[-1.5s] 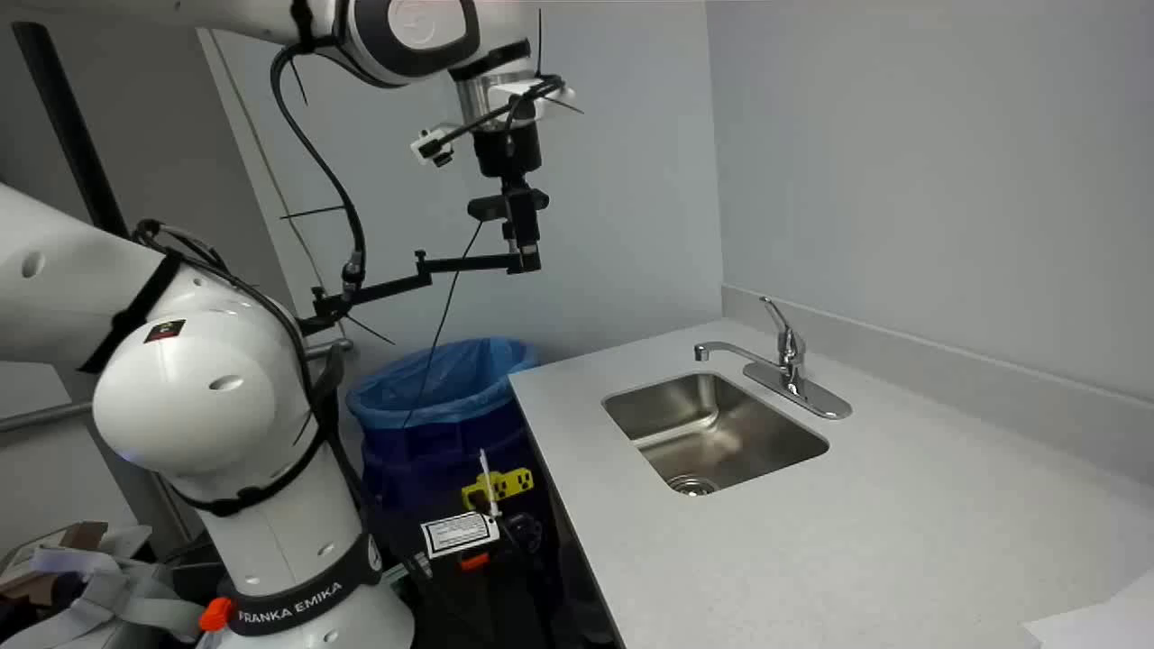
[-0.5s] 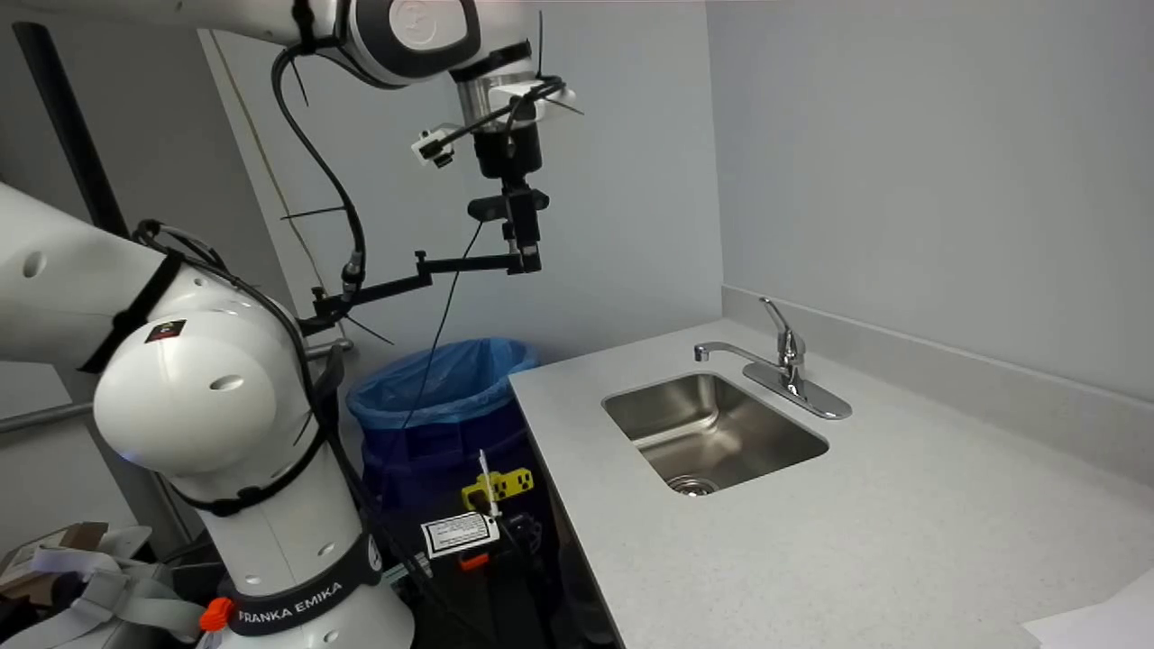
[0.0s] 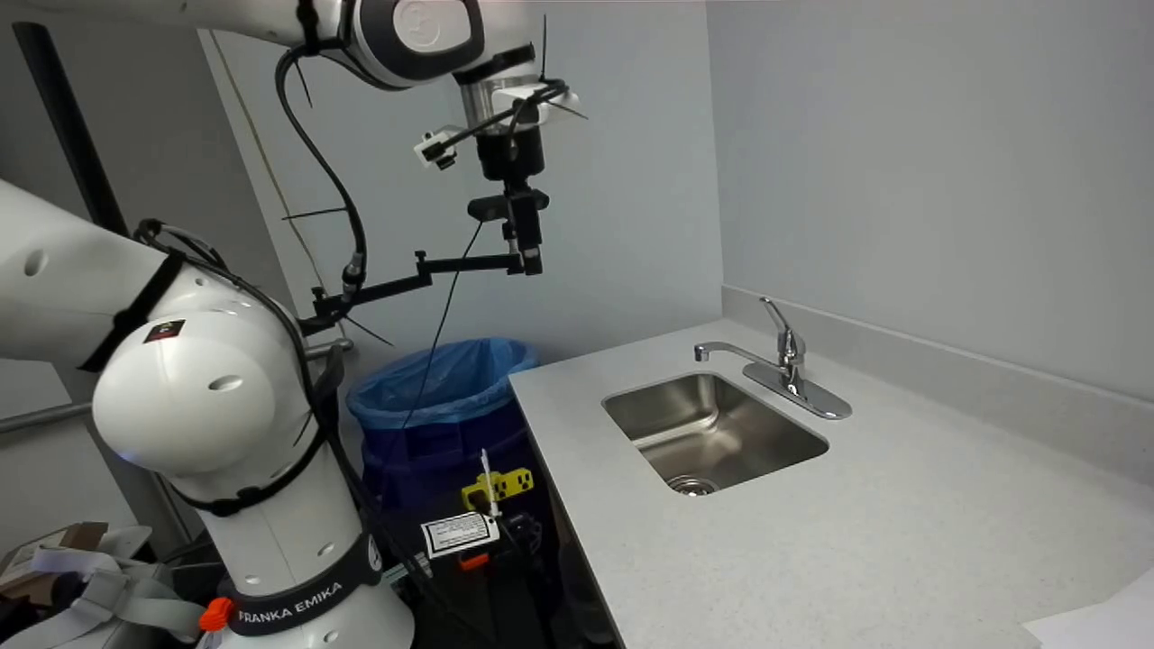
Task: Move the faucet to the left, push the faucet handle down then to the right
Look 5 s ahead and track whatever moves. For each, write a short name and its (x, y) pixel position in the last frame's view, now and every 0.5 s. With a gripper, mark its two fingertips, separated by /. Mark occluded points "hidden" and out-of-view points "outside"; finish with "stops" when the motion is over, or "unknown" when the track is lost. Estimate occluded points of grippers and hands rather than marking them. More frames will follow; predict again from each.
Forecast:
gripper: (536, 272)/(529, 251) (565, 282)/(557, 260) (630, 288)/(614, 265) (697, 311)/(669, 292) (741, 324)/(707, 309) (745, 323)/(711, 308) (751, 358)/(718, 339) (753, 386)/(722, 364) (752, 389)/(721, 367) (746, 385)/(717, 363) (722, 371)/(695, 349)

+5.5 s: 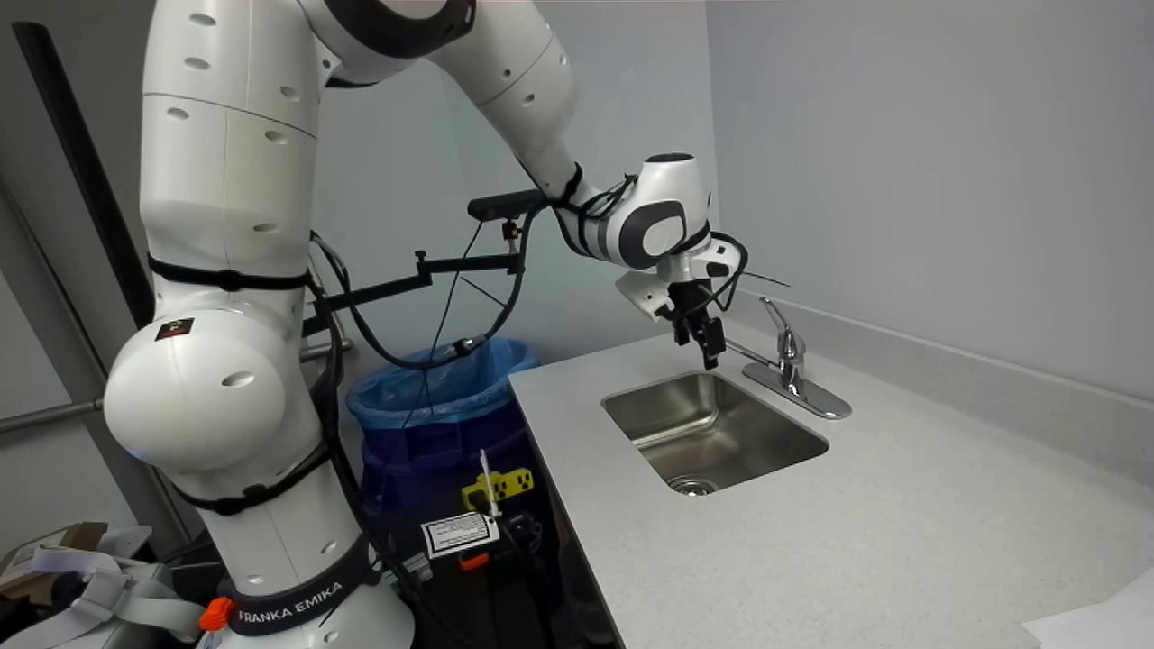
gripper: (710, 366)/(685, 344) (700, 343)/(674, 322) (690, 323)/(663, 302) (700, 311)/(671, 290) (731, 290)/(699, 271) (740, 281)/(707, 263) (743, 286)/(709, 267) (759, 279)/(725, 260) (773, 281)/(739, 263) (780, 296)/(746, 278) (775, 308)/(741, 289)

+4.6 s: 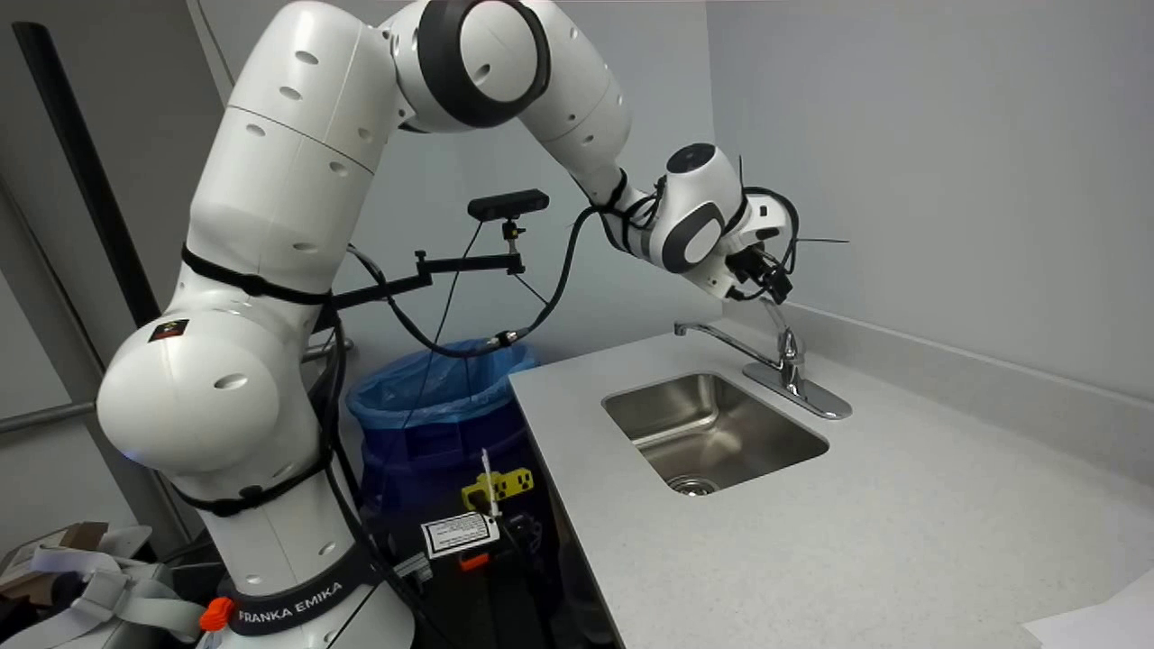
gripper: (779, 300)/(745, 281) (773, 310)/(739, 291) (771, 322)/(737, 302) (785, 348)/(749, 328) (790, 358)/(752, 341) (789, 362)/(752, 345) (785, 358)/(748, 341) (768, 311)/(732, 297) (770, 271)/(733, 258) (778, 252)/(740, 238) (781, 251)/(743, 237)

